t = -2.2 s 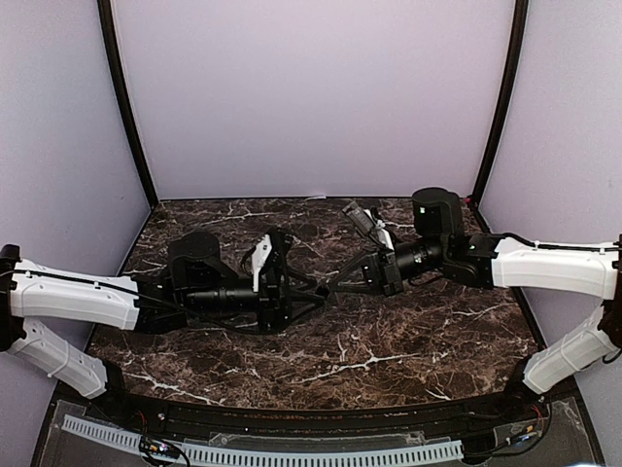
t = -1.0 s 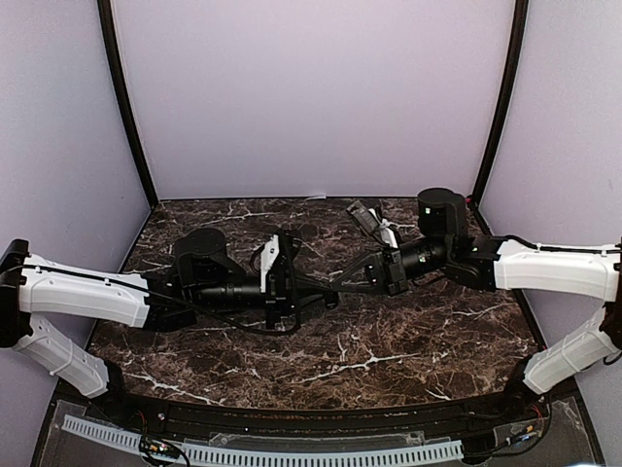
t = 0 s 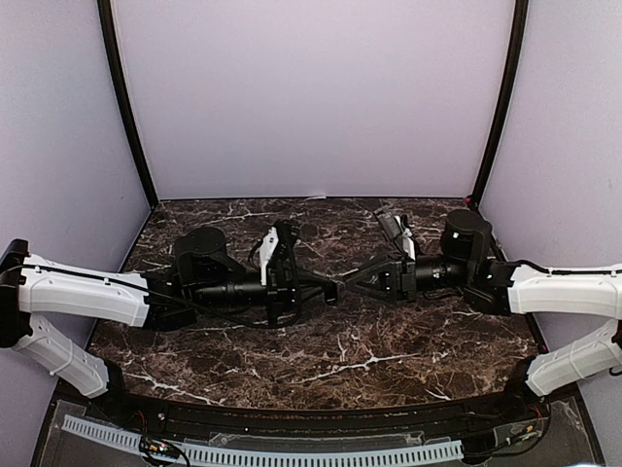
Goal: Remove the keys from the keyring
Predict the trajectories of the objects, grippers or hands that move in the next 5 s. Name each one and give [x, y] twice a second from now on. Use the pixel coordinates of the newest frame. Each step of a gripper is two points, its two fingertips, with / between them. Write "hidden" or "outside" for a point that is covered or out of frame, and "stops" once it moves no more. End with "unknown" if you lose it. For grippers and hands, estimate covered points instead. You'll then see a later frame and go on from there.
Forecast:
black key tag: [330, 294] [331, 298] [331, 300] [330, 300] [327, 298] [323, 302] [320, 304] [319, 302] [318, 300] [316, 296] [319, 289]
metal keyring with silver key: [338, 281] [336, 283] [335, 283] [333, 283] [329, 283] [327, 287] [324, 289] [322, 289] [321, 285] [319, 279] [321, 275]
robot's left gripper: [329, 284]/[329, 284] [328, 289]/[328, 290] [326, 289]/[326, 289] [326, 287]/[326, 287] [322, 281]/[322, 282] [322, 287]/[322, 289] [316, 290]/[316, 290] [316, 287]/[315, 288] [315, 286]/[315, 287] [311, 282]/[311, 283] [310, 279]/[309, 289]
robot's right gripper: [348, 283]/[346, 278] [359, 282]/[354, 271] [349, 292]/[344, 281] [334, 295]/[331, 284] [330, 287]/[330, 287] [336, 278]/[336, 278] [337, 306]/[337, 288] [328, 321]/[331, 296] [310, 321]/[316, 297] [316, 292]/[316, 291] [322, 282]/[322, 282]

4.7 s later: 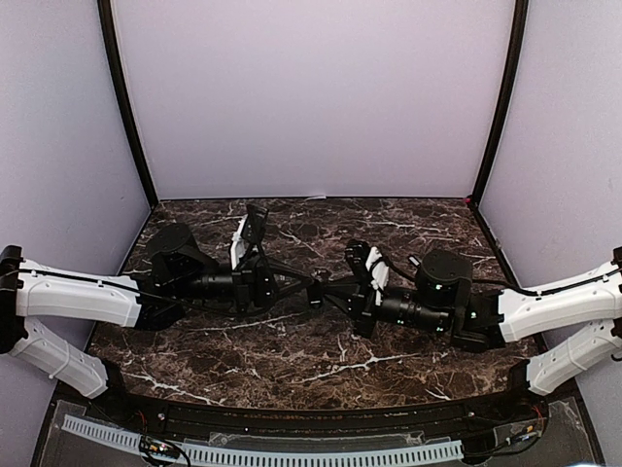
black key tag: [315, 294] [323, 284] [319, 281] [315, 277] [313, 275] [314, 275] [315, 276] [315, 276] [314, 277] [313, 279] [311, 282]
metal keyring with silver key: [319, 276] [324, 273] [321, 270] [318, 266] [317, 263] [317, 261] [318, 261] [318, 260] [316, 261] [315, 266] [314, 272]
robot's left gripper: [310, 280]/[310, 281] [310, 277]/[310, 292] [303, 249]/[318, 264] [300, 254]/[318, 268] [304, 249]/[319, 260] [310, 254]/[314, 257] [313, 256]/[314, 256] [313, 253]/[314, 253] [311, 254]/[311, 254] stops
robot's right gripper: [319, 286]/[319, 286] [323, 283]/[323, 283] [320, 271]/[320, 270] [322, 276]/[322, 276] [323, 278]/[323, 278] [324, 278]/[324, 278] [327, 282]/[327, 282] [325, 282]/[325, 282] [323, 284]/[323, 284] [320, 288]/[320, 288] [316, 292]/[316, 292]

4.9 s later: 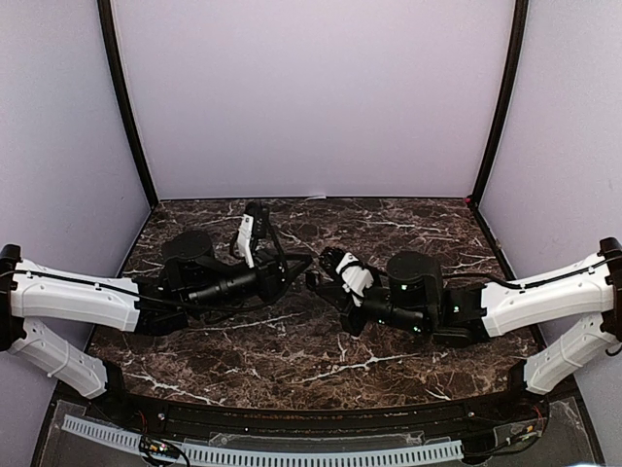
black key tag: [311, 281] [309, 285] [310, 286] [311, 287] [307, 290] [303, 293] [301, 293] [302, 287] [301, 284] stops
metal keyring with silver key: [314, 271] [313, 277] [314, 277] [315, 277] [311, 278] [308, 280] [305, 280] [303, 276] [301, 273] [299, 271] [297, 269]
robot's left gripper: [308, 255]/[308, 255] [306, 257]/[306, 257] [306, 256]/[306, 256] [311, 262]/[311, 262] [315, 262]/[315, 262] [311, 270]/[311, 270] [305, 271]/[305, 271] [302, 266]/[302, 266] [300, 264]/[300, 264] stops
robot's right gripper: [316, 291]/[316, 291] [313, 297]/[313, 296] [316, 292]/[316, 292] [327, 285]/[327, 285] [332, 276]/[333, 274] [318, 269]/[331, 250] [311, 264]/[326, 249] [321, 294]/[328, 287] [301, 301]/[306, 296] [299, 285]/[309, 279] [295, 270]/[301, 267]

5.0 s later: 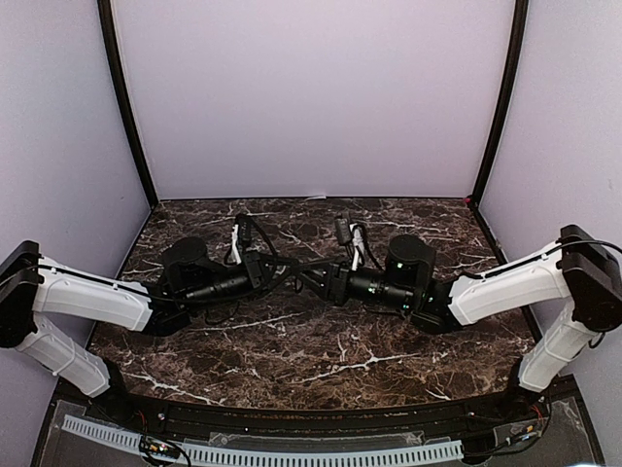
black key tag: [297, 282] [294, 283] [289, 283] [290, 283] [302, 287] [328, 332] [344, 326] [334, 314] [321, 301] stops
metal keyring with silver key: [296, 269] [295, 268] [293, 268] [292, 272] [299, 279] [321, 327] [337, 321] [326, 308] [313, 295] stops
robot's left gripper: [297, 263]/[297, 263] [294, 264]/[294, 264] [292, 261]/[292, 261] [291, 259]/[291, 258] [274, 263]/[280, 257] [282, 278]/[288, 293] [283, 287]/[286, 305] [302, 292]/[302, 303] [305, 289]/[303, 299] [307, 289]/[305, 297] [307, 288]/[305, 294]
robot's right gripper: [294, 270]/[301, 267] [290, 276]/[296, 272] [290, 275]/[292, 273] [291, 275]/[291, 275] [303, 278]/[303, 278] [321, 321]/[321, 321] [341, 320]/[341, 320] [321, 298]/[321, 298] [320, 289]/[320, 289] [321, 294]/[321, 293] [321, 294]/[321, 294]

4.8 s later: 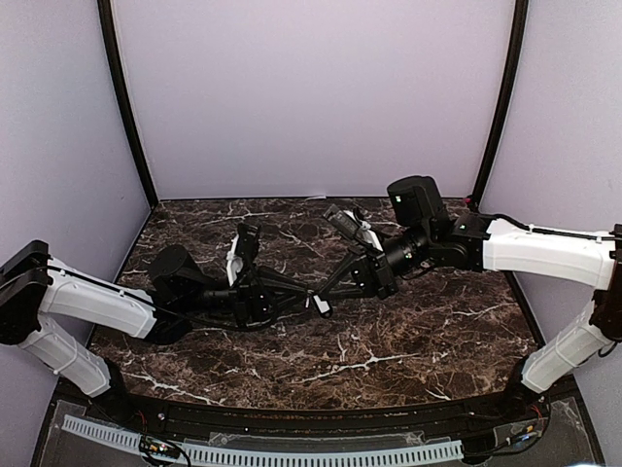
black key tag: [323, 306] [323, 305] [310, 359] stops
metal keyring with silver key: [309, 299] [311, 296] [308, 268] [307, 271] [304, 274] [304, 282] [305, 294] [305, 302] [304, 302] [306, 303] [312, 313]
robot's left gripper: [307, 287]/[305, 293] [307, 292]/[306, 293] [303, 262]/[303, 262] [304, 268]/[304, 268] [303, 267]/[303, 267] [299, 267]/[299, 267] [301, 276]/[301, 276] [301, 294]/[301, 294] [298, 291]/[298, 291] [298, 286]/[298, 286] [307, 297]/[307, 298]
robot's right gripper: [321, 294]/[321, 294] [322, 292]/[322, 292] [340, 295]/[345, 282] [310, 293]/[323, 273] [299, 283]/[306, 274] [304, 281]/[304, 281] [307, 289]/[307, 289] [309, 315]/[309, 315] [309, 313]/[309, 313] [311, 306]/[311, 306] [318, 311]/[318, 311]

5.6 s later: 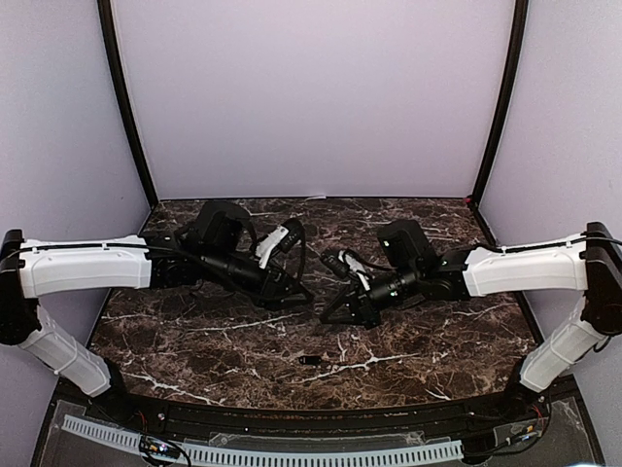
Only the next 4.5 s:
metal keyring with silver key: [319, 326] [318, 314] [317, 309] [317, 308] [317, 305] [317, 302] [317, 299] [321, 303] [329, 314] [330, 316]
robot's left gripper: [301, 289]/[311, 298] [310, 296]/[315, 303] [306, 291]/[314, 298] [309, 296]/[314, 299] [311, 297]/[312, 297] [304, 299]/[304, 299] [297, 276]/[310, 286] [291, 292]/[304, 307] [304, 299]/[314, 315] [320, 298]/[328, 311]
robot's right gripper: [323, 318]/[323, 318] [319, 309]/[319, 309] [318, 303]/[318, 303] [318, 304]/[318, 304] [318, 300]/[318, 300] [313, 296]/[313, 296] [314, 294]/[314, 294] [329, 305]/[329, 305] [332, 310]/[332, 310] [331, 313]/[331, 313]

